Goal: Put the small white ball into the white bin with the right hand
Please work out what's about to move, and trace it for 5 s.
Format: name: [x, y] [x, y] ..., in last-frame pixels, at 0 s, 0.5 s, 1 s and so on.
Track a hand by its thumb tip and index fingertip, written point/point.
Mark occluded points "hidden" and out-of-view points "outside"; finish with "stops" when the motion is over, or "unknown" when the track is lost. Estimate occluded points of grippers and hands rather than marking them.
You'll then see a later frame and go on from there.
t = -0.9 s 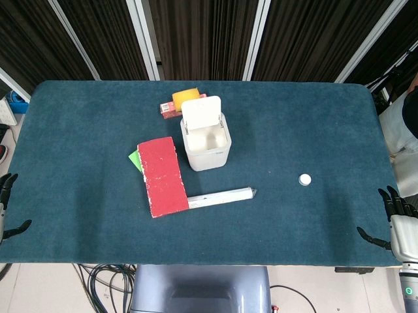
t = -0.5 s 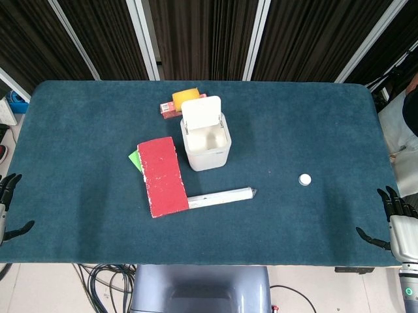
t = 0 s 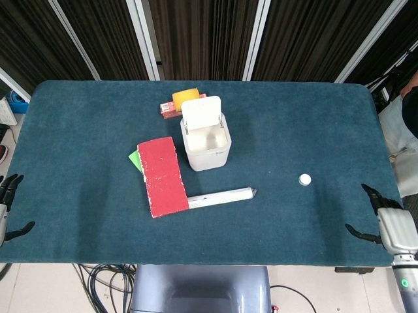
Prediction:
small white ball: [305, 179] [305, 179] [305, 179] [305, 179] [305, 179] [306, 177] [305, 168] [296, 136] [256, 122] [228, 132] [219, 135]
right robot hand: [346, 224]/[362, 184] [317, 196]/[321, 166] [300, 191]/[305, 167] [299, 187]/[305, 167] [302, 186]/[309, 170] [301, 183]/[310, 170] [300, 173]/[309, 163] [291, 142]/[301, 132] [252, 129]/[262, 116] [223, 140]/[231, 124] [217, 142]/[222, 127]

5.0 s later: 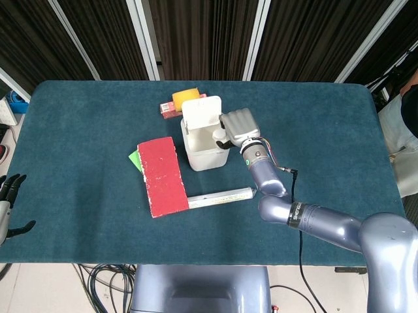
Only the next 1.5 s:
small white ball: [219, 135] [209, 142] [205, 144] [204, 144]
right robot hand: [217, 142]/[222, 127] [225, 137]/[230, 117] [270, 144]/[276, 119] [329, 188]/[338, 159]

